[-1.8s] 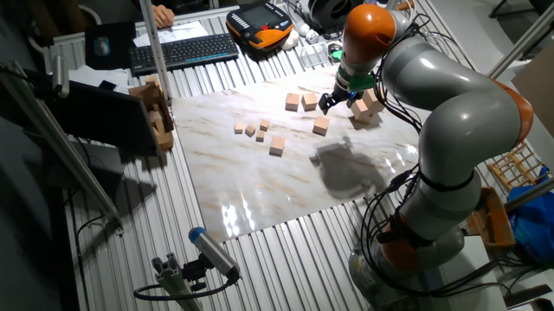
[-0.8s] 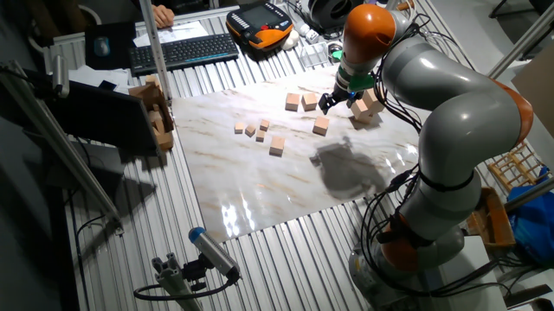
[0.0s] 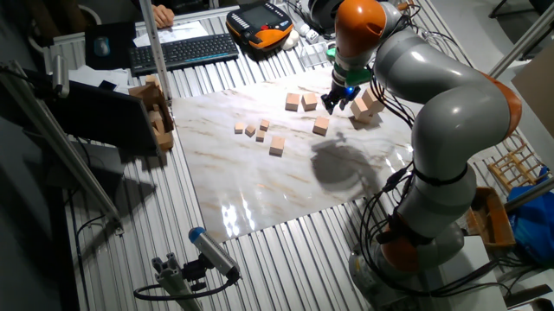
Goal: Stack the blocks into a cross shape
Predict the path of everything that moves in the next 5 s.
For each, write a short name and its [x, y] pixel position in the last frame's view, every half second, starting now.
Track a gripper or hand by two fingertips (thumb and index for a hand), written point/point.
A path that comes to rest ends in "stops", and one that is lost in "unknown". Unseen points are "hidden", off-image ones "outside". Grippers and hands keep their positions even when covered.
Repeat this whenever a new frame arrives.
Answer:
gripper: [329, 113]/[340, 109] [334, 112]/[335, 111] [334, 111]/[334, 111] [333, 113]/[333, 113] [330, 114]/[330, 114] [328, 114]/[328, 114] [328, 113]/[328, 113] [326, 111]/[326, 111] [325, 106]/[325, 106] stops

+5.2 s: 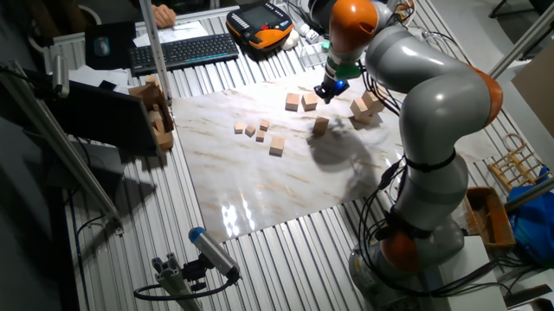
large wooden cube: [292, 102] [292, 102] [294, 103] [288, 115] stops
large wooden cube: [309, 102] [309, 102] [309, 103] [300, 113] stops
human hand: [159, 24]/[165, 26] [239, 78]/[249, 85] [281, 105]/[294, 111] [276, 117]/[282, 122] [256, 100]/[264, 106] [270, 114]/[280, 122] [277, 117]/[284, 124] [271, 107]/[281, 116] [229, 61]/[240, 69] [169, 30]/[176, 34] [159, 28]/[163, 31]

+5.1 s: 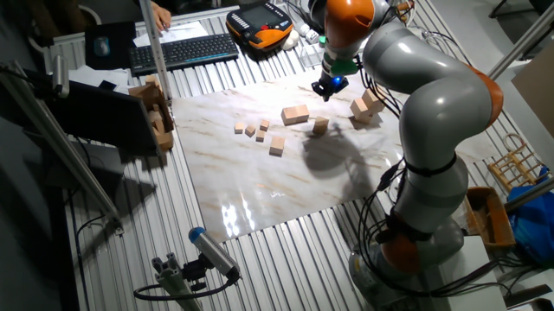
human hand: [158, 28]/[163, 31] [161, 26]/[167, 30] [189, 37]/[200, 42] [260, 100]/[270, 107] [271, 113]/[278, 118] [276, 117]/[282, 122] [276, 116]/[283, 121] [276, 115]/[285, 122] [271, 110]/[282, 120] [242, 80]/[253, 89] [199, 36]/[208, 42]

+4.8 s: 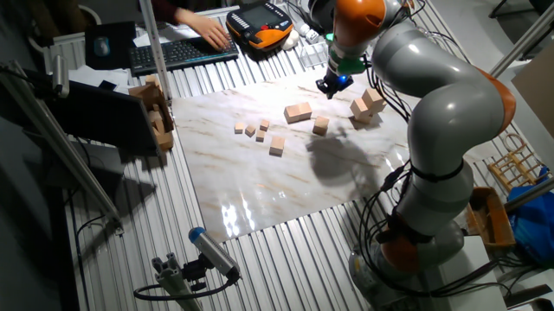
human hand: [210, 42]/[219, 50] [183, 26]/[192, 31] [170, 20]/[179, 24] [166, 22]/[175, 26] [164, 24]/[173, 27] [164, 24]/[173, 28] [164, 24]/[173, 27] [164, 24]/[173, 27] [164, 24]/[172, 27] outside outside
gripper: [328, 97]/[328, 97] [329, 97]/[329, 97] [328, 98]/[328, 98] [322, 101]/[322, 101] [316, 108]/[316, 108] [314, 111]/[314, 111] stops

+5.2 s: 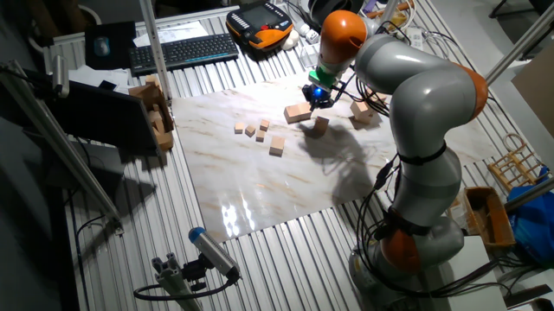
gripper: [311, 110]/[311, 110] [306, 113]/[306, 113] [307, 112]/[307, 112] [306, 111]/[306, 113] [301, 106]/[307, 115] [301, 103]/[306, 117] [299, 104]/[303, 115] [300, 102]/[305, 115] stops

